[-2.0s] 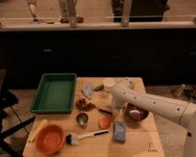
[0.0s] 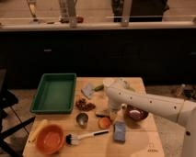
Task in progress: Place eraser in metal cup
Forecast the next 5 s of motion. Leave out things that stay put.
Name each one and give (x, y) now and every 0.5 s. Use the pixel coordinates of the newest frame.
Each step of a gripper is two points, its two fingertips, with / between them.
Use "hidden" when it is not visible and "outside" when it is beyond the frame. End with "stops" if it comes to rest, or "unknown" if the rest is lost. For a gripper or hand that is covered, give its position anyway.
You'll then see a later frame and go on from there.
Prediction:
wooden eraser with black felt: (105, 114) (104, 114) (106, 114) (107, 111) (107, 108) (106, 105) (105, 102) (104, 98) (103, 95) (102, 93) (98, 95)
robot's right gripper: (110, 115)/(110, 111) (110, 116)/(110, 113) (111, 113)/(111, 111) (113, 111)/(113, 109) (113, 107)/(112, 106) (112, 105)/(111, 103) (111, 102)/(111, 100) (109, 99)/(109, 97) (109, 95)/(109, 94) (109, 94)/(108, 92) (108, 92)/(108, 91)

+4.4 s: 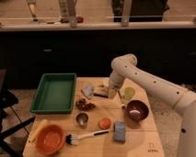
wooden eraser with black felt: (103, 93) (99, 95) (95, 97) (91, 99) (87, 101) (83, 103) (80, 105) (76, 107) (75, 108) stops
robot's right gripper: (109, 94)/(108, 92) (108, 93)/(108, 91) (108, 92)/(108, 91) (102, 95)/(102, 93) (95, 98)/(94, 97) (83, 104)/(83, 102) (80, 106)/(80, 105) (82, 107)/(82, 106) (81, 109)/(81, 106) (81, 113)/(80, 106) (82, 115)/(80, 105)

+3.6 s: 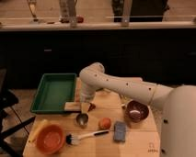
wooden eraser with black felt: (75, 108) (75, 108) (75, 109) (75, 109) (76, 110) (76, 110) (76, 111) (76, 111) (76, 112) stops
robot's right gripper: (81, 108)/(81, 106) (81, 109)/(81, 107) (82, 114)/(80, 105) (82, 116)/(80, 105) (82, 116)/(80, 106) (83, 117)/(80, 106) (83, 118)/(81, 106) (83, 118)/(81, 107) (83, 118)/(81, 107) (84, 118)/(81, 108) (82, 113)/(82, 112)

